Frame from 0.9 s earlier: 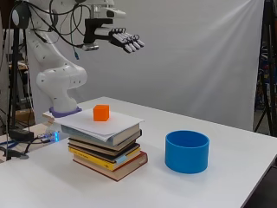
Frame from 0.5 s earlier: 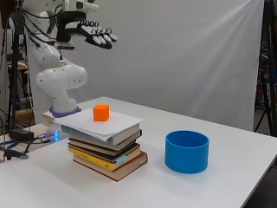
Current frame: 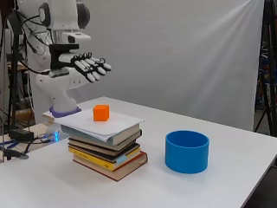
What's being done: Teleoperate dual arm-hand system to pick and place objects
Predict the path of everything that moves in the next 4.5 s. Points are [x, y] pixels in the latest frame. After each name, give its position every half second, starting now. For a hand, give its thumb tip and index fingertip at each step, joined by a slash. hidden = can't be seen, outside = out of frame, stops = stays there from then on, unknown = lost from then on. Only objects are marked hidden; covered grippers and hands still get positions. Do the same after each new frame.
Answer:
orange cube: [101, 113] [101, 113] [109, 96] [118, 80] [166, 52] [187, 97] [187, 128] [187, 146] [191, 150] [191, 150]
five-fingered robot hand: [102, 73]/[110, 69] [109, 92]/[119, 90] [113, 85]/[122, 82] [116, 77]/[124, 74] [165, 49]/[174, 47] [187, 95]/[197, 93] [188, 127]/[198, 127] [200, 126]/[212, 118] [186, 68]/[196, 62] [153, 34]/[164, 30]

